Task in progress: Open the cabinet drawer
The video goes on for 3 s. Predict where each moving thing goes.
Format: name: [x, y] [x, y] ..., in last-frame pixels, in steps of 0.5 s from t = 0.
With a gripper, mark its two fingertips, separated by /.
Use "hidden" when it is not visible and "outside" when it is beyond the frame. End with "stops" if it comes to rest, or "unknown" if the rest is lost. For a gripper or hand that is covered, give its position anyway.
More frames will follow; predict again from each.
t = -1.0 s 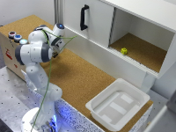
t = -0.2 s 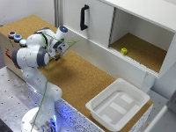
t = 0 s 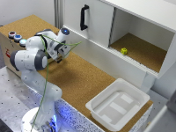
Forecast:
wooden drawer with black handle: [42, 49] [47, 53] [51, 55] [53, 56] stops
gripper: [59, 53]/[58, 51] [63, 55]/[62, 53] [66, 57]/[64, 55] [68, 57]/[66, 55] [72, 59]/[69, 56] [78, 54]/[71, 49] [74, 43]/[65, 40]

